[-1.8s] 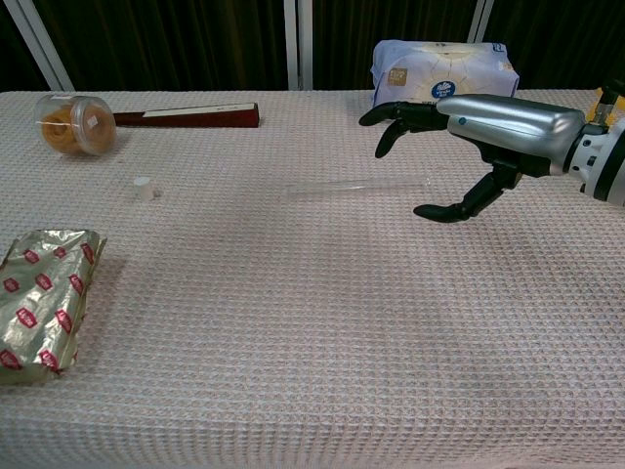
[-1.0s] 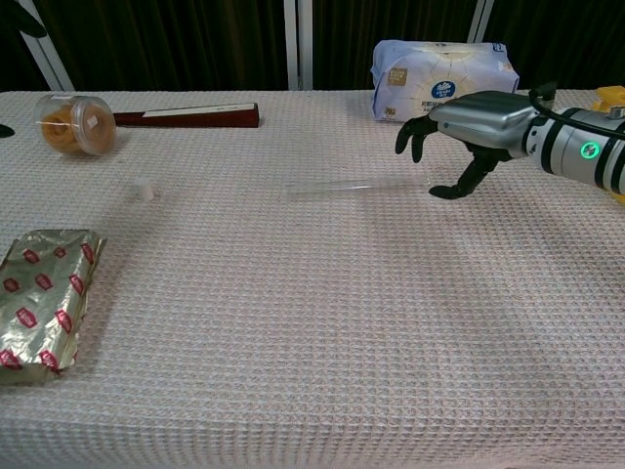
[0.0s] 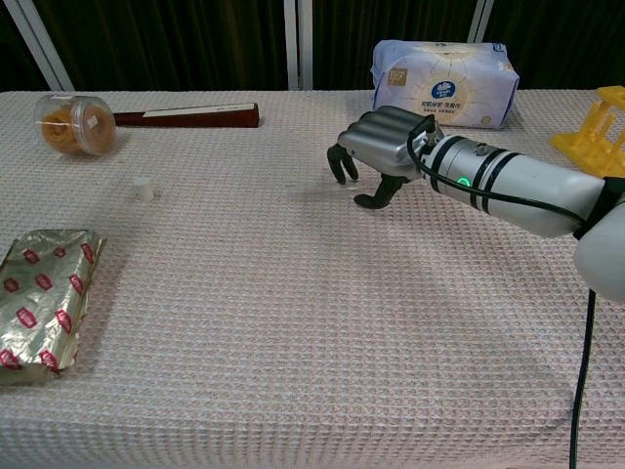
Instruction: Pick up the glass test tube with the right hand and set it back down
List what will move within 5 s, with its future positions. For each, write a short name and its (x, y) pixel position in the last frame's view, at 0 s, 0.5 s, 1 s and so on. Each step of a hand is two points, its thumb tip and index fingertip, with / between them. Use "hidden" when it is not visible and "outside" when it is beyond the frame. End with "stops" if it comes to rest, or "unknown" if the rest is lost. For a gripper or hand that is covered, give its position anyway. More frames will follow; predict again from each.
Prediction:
clear glass test tube: (358, 186) (358, 186) (361, 168) (423, 87) (466, 46) (466, 50) (462, 55) (462, 58) (463, 60) (450, 85) (382, 106)
small white stopper: (144, 189) (144, 189) (144, 189) (144, 189) (144, 189) (144, 189) (144, 189) (144, 189) (144, 189) (143, 160) (154, 61)
left robot hand: outside outside outside (27, 154)/(56, 92) (112, 183)/(135, 145) (151, 187)/(159, 171) (153, 189)/(155, 179) (143, 191)/(153, 179) (141, 190)/(152, 180) (139, 162)/(149, 152) (146, 63)/(155, 48)
right robot hand: (355, 199)/(343, 183) (346, 196)/(339, 183) (345, 179)/(339, 165) (415, 94)/(412, 77) (461, 51)/(455, 31) (460, 56)/(457, 35) (455, 61)/(454, 39) (455, 64)/(453, 42) (456, 66)/(455, 45) (444, 91)/(441, 73) (378, 110)/(375, 94)

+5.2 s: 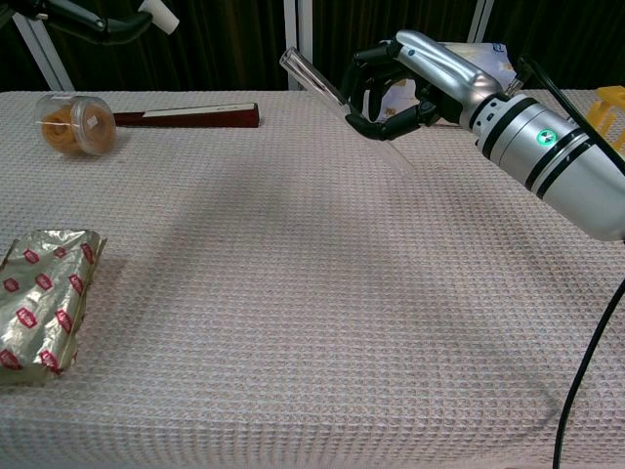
clear glass test tube: (350, 114) (313, 108) (291, 104) (283, 99) (278, 96) (273, 93) (270, 92) (271, 92) (280, 98) (319, 141) (353, 179)
small white stopper: (159, 15) (180, 11) (186, 18) (191, 17) (193, 18) (195, 21) (196, 23) (198, 24) (204, 42) (245, 129) (285, 193)
left robot hand: (150, 17)/(158, 0) (170, 11)/(178, 0) (179, 19)/(185, 0) (182, 18)/(189, 0) (185, 19)/(191, 1) (187, 22)/(193, 2) (190, 26)/(195, 4) (190, 25)/(194, 4) (178, 16)/(183, 2) (129, 23)/(141, 0) (93, 53)/(109, 0)
right robot hand: (347, 117)/(344, 101) (312, 114)/(309, 98) (290, 109)/(287, 94) (282, 104)/(279, 88) (277, 100)/(274, 85) (271, 98)/(270, 82) (266, 95)/(266, 80) (266, 94)/(265, 79) (275, 101)/(272, 86) (313, 148)/(308, 134) (367, 170)/(353, 150)

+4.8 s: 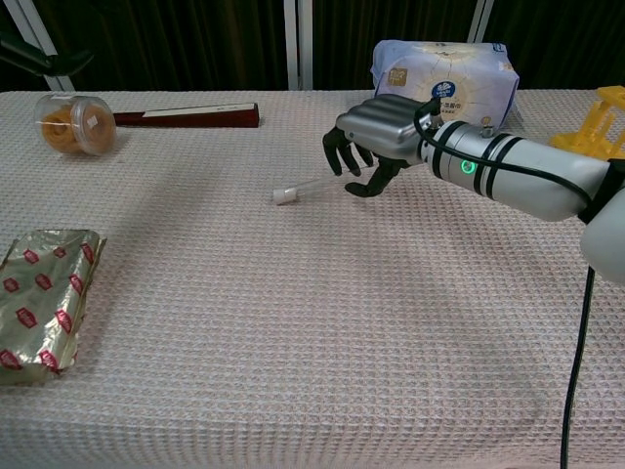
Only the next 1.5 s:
right robot hand: (346, 187)/(339, 175) (398, 146)/(375, 112) (440, 113)/(404, 62) outside

